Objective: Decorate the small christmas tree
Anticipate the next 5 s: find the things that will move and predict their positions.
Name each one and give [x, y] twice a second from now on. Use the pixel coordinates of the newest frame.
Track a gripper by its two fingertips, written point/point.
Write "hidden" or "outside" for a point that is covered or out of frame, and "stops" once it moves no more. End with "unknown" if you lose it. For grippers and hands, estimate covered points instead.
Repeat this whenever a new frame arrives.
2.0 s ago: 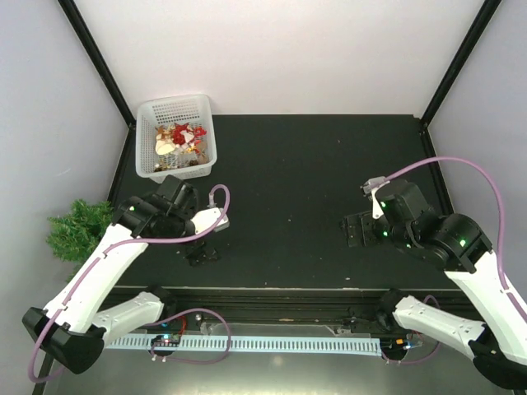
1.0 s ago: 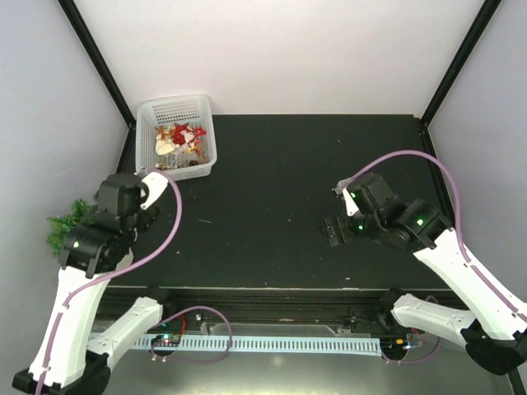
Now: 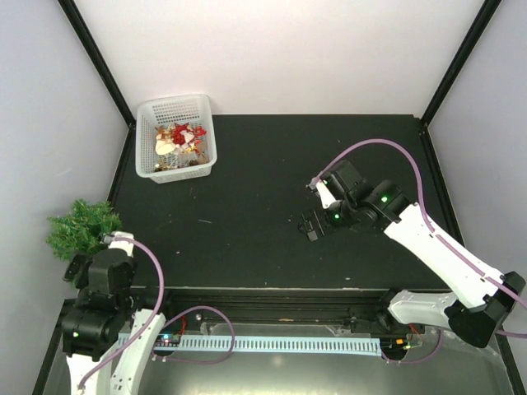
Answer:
small potted christmas tree: [89, 239] [90, 240] [91, 241] [91, 241] [91, 240] [97, 229] [131, 177] [198, 164] [239, 149] [262, 150] [271, 160]
robot's left gripper: [76, 252]/[116, 257] [91, 239]/[120, 247] [95, 215]/[115, 226] [100, 219]/[116, 233] [105, 228]/[110, 234] [110, 222]/[110, 222] [130, 173]/[130, 173] [207, 152]/[207, 152] [248, 145]/[248, 145] [274, 146]/[274, 146] [280, 167]/[280, 167]
robot's right gripper: [299, 229]/[328, 216] [294, 228]/[323, 217] [293, 232]/[323, 221] [293, 232]/[321, 221] [292, 233]/[321, 222] [293, 234]/[322, 224] [299, 228]/[329, 219] [325, 225]/[360, 223] [339, 232]/[374, 235] [344, 234]/[378, 238] [346, 233]/[381, 238]

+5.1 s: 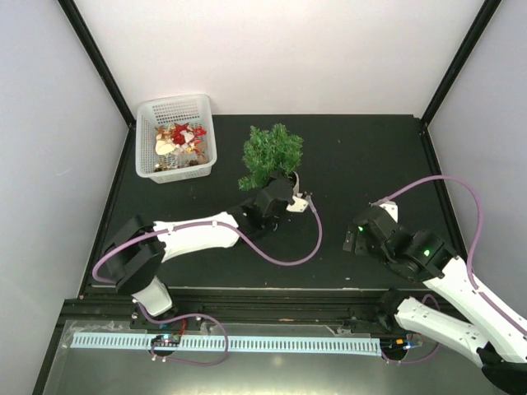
small potted christmas tree: [273, 161] [284, 165] stops
white plastic basket of ornaments: [176, 138] [176, 138] [176, 138] [176, 138] [176, 138] [176, 139] [179, 149] [197, 178] [214, 199] [220, 206] [220, 206]
string lights with clear battery box: [181, 159] [181, 159] [181, 159] [181, 159] [181, 159] [181, 160] [182, 172] [196, 206] [214, 230] [219, 235] [219, 235]
robot's left gripper: [281, 171]/[281, 171] [288, 174]/[279, 189] [285, 146]/[284, 179] [167, 97]/[188, 114] [185, 151]/[205, 161] [192, 156]/[202, 160] [201, 182]/[205, 183] [217, 219]/[220, 221] [247, 240]/[250, 242] [241, 234]/[243, 236] [199, 214]/[207, 220]
robot's right gripper: [347, 232]/[382, 238] [350, 231]/[385, 238] [350, 231]/[385, 238] [347, 224]/[382, 231] [336, 220]/[370, 226] [334, 227]/[368, 233] [330, 231]/[363, 236] [326, 231]/[359, 233] [326, 231]/[359, 233] [329, 228]/[361, 230] [290, 166]/[323, 162]

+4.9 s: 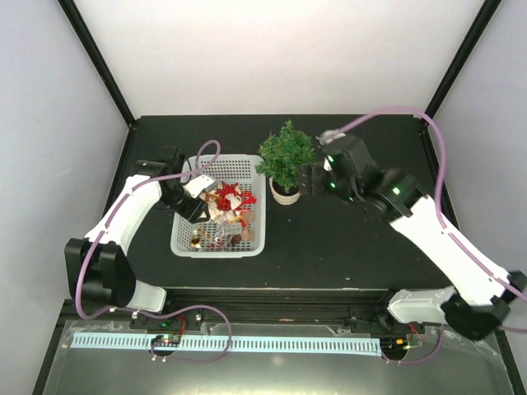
small potted christmas tree: [287, 163] [287, 164] [288, 166] [297, 175] [313, 200] stops
robot's left gripper: [201, 214]/[209, 219] [193, 204]/[202, 209] [188, 199]/[198, 204] [189, 200]/[199, 204] [190, 199]/[201, 204] [190, 198]/[203, 203] [188, 197]/[203, 203] [181, 198]/[199, 207] [166, 193]/[185, 201] [176, 194]/[189, 197] [183, 194]/[187, 195]
robot's right gripper: [297, 173]/[329, 169] [266, 136]/[297, 130] [284, 132]/[290, 131] [296, 138]/[296, 138] [316, 160]/[316, 160] [325, 171]/[325, 171] [323, 172]/[329, 171] [327, 167]/[346, 166] [339, 190]/[355, 189] [346, 183]/[363, 184] [343, 185]/[360, 186]

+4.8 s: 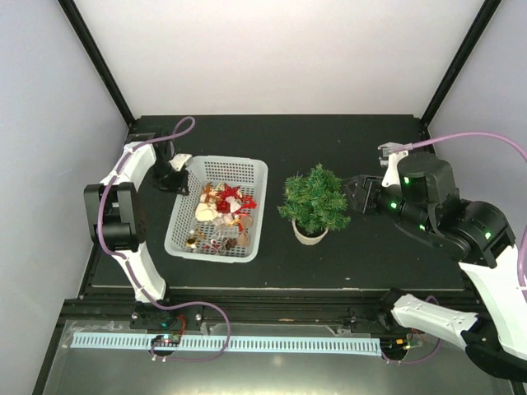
white plastic basket of ornaments: [217, 208] [213, 210] [209, 203] [206, 197] stops
string lights with clear battery box: [215, 237] [208, 239] [205, 231] [203, 225] [204, 225] [204, 225] [204, 225] [204, 225] [204, 225] [202, 217] [194, 207]
robot's left gripper: [183, 194]/[188, 195] [179, 192]/[183, 193] [171, 185]/[175, 185] [178, 177]/[183, 177] [163, 172]/[187, 173] [173, 168]/[190, 179] [200, 217]/[210, 228] [198, 209]/[208, 220] [202, 216]/[206, 221] [201, 200]/[201, 200] [181, 170]/[181, 170]
robot's right gripper: [344, 183]/[361, 184] [343, 185]/[360, 186] [338, 184]/[355, 185] [331, 182]/[348, 183] [328, 181]/[346, 181] [334, 197]/[361, 196] [338, 208]/[358, 207] [341, 213]/[361, 212] [341, 215]/[361, 214] [341, 216]/[361, 214] [331, 215]/[351, 206]

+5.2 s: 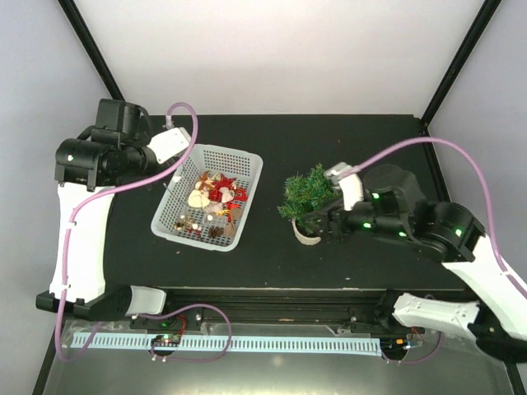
string lights with clear battery box: [190, 203] [191, 199] [193, 197] [196, 193] [197, 175] [201, 158] [208, 142] [228, 130] [251, 134] [273, 145] [286, 158]
robot's left gripper: [173, 163]/[173, 163] [183, 153]/[183, 153] [190, 153]/[190, 153] [183, 170]/[183, 170] [176, 172]/[176, 172] [159, 160]/[159, 160] [159, 149]/[159, 149] [176, 120]/[176, 120] [208, 117]/[208, 117] [243, 130]/[243, 130] [258, 142]/[258, 142]
robot's right gripper: [302, 219]/[320, 206] [200, 198]/[227, 183] [192, 183]/[221, 171] [184, 158]/[213, 151] [201, 123]/[228, 123] [226, 93]/[249, 96] [262, 71]/[273, 72] [309, 78]/[317, 79] [352, 84]/[358, 85] [380, 116]/[386, 117] [379, 153]/[381, 153]

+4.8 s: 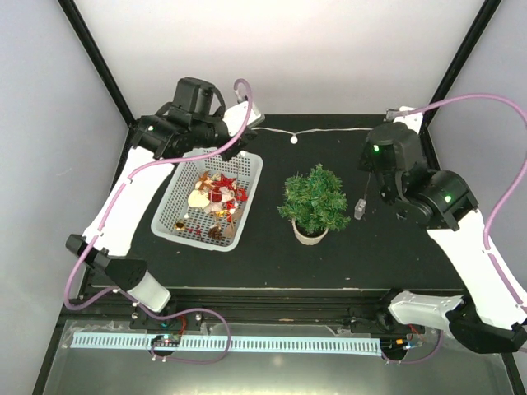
string lights with clear battery box: [284, 151] [290, 172] [292, 183] [289, 180] [286, 177] [286, 172] [282, 185] [279, 194] [275, 205] [277, 216] [283, 224]
robot's left gripper: [255, 136]/[255, 136] [261, 158]/[261, 158] [259, 172]/[259, 172] [261, 172]/[261, 172] [255, 163]/[255, 163] [259, 156]/[259, 156] [249, 180]/[249, 180] [245, 202]/[245, 202] [237, 215]/[237, 215] [236, 228]/[236, 228] [250, 260]/[250, 260]
robot's right gripper: [381, 137]/[383, 138] [381, 175]/[382, 176] [374, 187]/[375, 187] [376, 182]/[377, 182] [375, 171]/[375, 171] [372, 164]/[372, 164] [363, 181]/[364, 181] [356, 188]/[357, 188] [357, 187]/[374, 191] [371, 168]/[392, 175] [329, 189]/[350, 187]

